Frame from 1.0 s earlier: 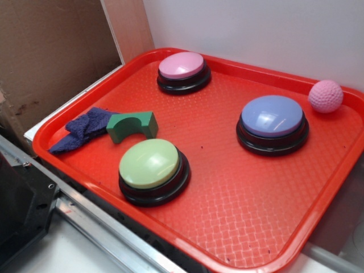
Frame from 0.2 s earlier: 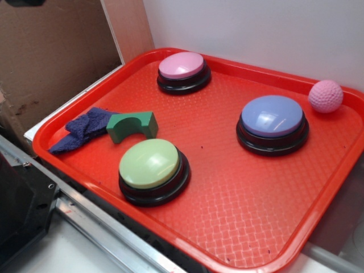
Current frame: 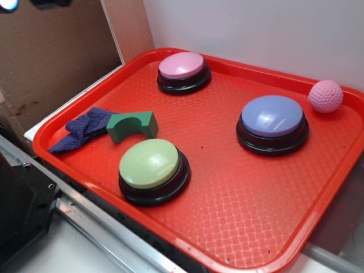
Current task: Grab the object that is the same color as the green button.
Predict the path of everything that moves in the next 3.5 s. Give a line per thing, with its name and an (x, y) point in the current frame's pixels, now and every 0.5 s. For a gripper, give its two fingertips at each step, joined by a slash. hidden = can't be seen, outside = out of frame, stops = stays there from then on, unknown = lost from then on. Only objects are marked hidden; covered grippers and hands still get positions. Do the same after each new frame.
green arch block: (132, 126) (132, 126) (132, 126) (132, 126) (133, 127) (127, 95) (121, 63) (116, 38)
robot's right gripper: (20, 13)/(64, 7) (80, 50)/(129, 33) (117, 98)/(158, 76) (130, 123)/(168, 102) (137, 133)/(168, 115) (136, 127)/(160, 117) (127, 83)/(155, 79) (114, 36)/(139, 34)

